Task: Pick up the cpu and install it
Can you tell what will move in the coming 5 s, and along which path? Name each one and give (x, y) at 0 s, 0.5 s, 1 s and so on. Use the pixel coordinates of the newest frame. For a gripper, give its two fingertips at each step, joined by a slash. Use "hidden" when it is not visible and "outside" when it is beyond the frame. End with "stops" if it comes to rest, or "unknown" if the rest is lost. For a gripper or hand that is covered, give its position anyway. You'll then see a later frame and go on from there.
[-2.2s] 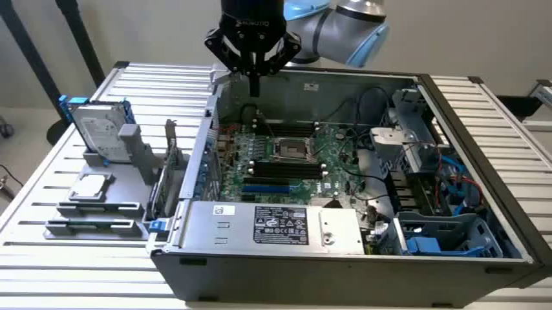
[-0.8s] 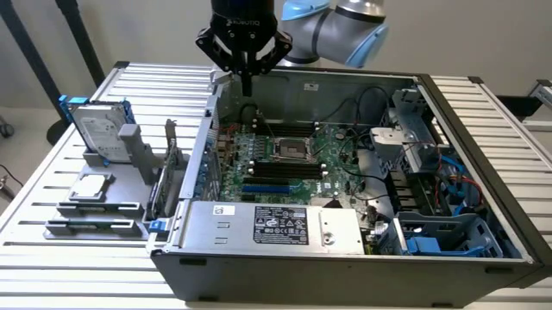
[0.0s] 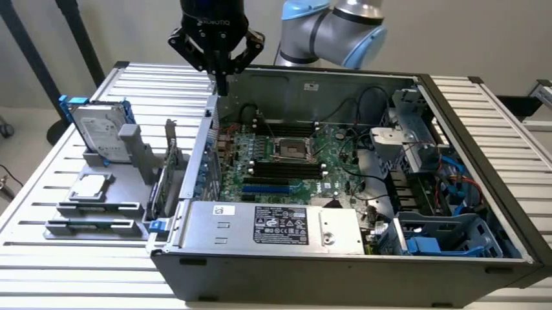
gripper: (223, 93)/(223, 93) (208, 94)/(208, 94) (193, 94)/(192, 94) (178, 96)/(178, 95) (164, 99)/(164, 99) (151, 100)/(150, 100) (137, 102)/(136, 102) (123, 103)/(123, 103) (109, 104)/(109, 104) (95, 105)/(95, 105) (81, 106)/(81, 106)

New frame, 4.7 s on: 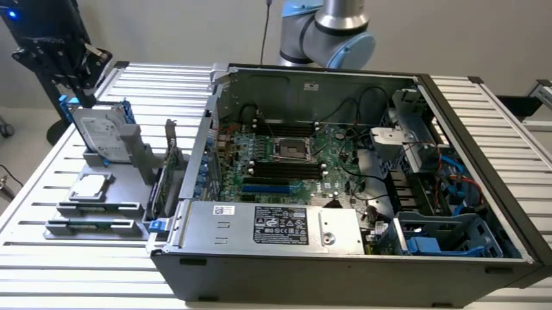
gripper: (90, 105)/(89, 105) (76, 107)/(75, 106) (62, 108)/(61, 108) (53, 109)/(53, 109) (53, 109)/(52, 109) (53, 109)/(52, 109) (53, 109)/(52, 109) (53, 109)/(52, 109) (60, 109)/(45, 109) (67, 110)/(38, 109) (72, 114)/(37, 113)

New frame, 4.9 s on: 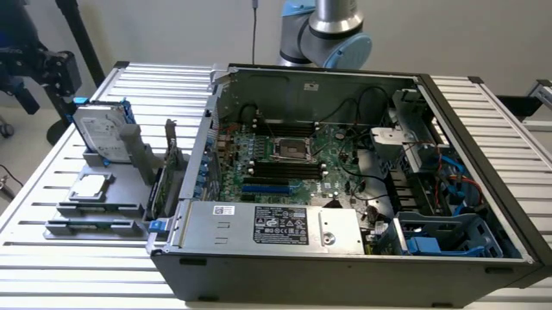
gripper: (72, 113)/(37, 112) (74, 118)/(39, 117) (75, 124)/(41, 123) (76, 131)/(42, 130) (79, 138)/(44, 137) (82, 144)/(48, 143) (86, 150)/(52, 149) (88, 154)/(55, 153) (90, 158)/(58, 157) (93, 161)/(60, 161) (95, 165)/(63, 164)

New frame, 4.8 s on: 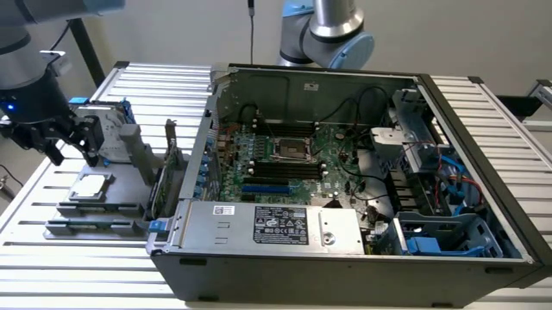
gripper: (94, 163)/(62, 163) (96, 166)/(64, 166) (98, 170)/(67, 169) (100, 173)/(69, 172) (101, 176)/(71, 176) (103, 179)/(73, 179) (105, 182)/(75, 181) (106, 184)/(76, 184) stops

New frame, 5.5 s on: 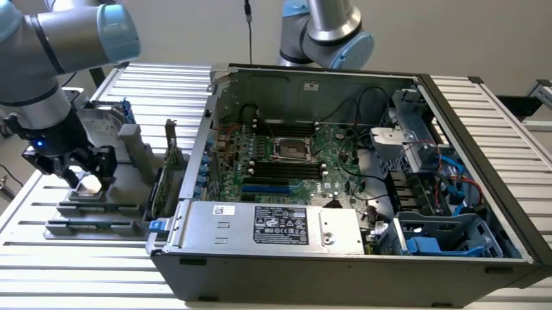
silver square CPU: (90, 186) (90, 186) (90, 186) (90, 186) (90, 186) (89, 185) (88, 182) (85, 177) (81, 169) (77, 161) (73, 152)
gripper: (107, 186)/(78, 185) (107, 186)/(77, 186) (107, 186)/(77, 186) (105, 187)/(80, 186) (104, 187)/(80, 186) (104, 186)/(80, 186) (102, 185)/(78, 184) (99, 180)/(75, 180) (96, 173)/(70, 172) (93, 165)/(66, 164) (91, 156)/(64, 156)

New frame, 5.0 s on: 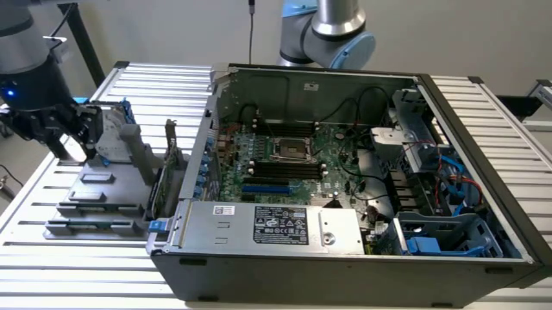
silver square CPU: (73, 152) (77, 143) (80, 134) (86, 124) (94, 113) (105, 102) (118, 97) (133, 95) (150, 95) (166, 95) (183, 95)
gripper: (91, 156)/(64, 156) (92, 148)/(64, 147) (97, 138)/(68, 137) (104, 128)/(74, 126) (112, 117)/(81, 115) (123, 105)/(91, 103) (136, 98)/(103, 97) (151, 96)/(119, 95) (168, 97)/(135, 95) (184, 97)/(151, 95) (199, 97)/(167, 96)

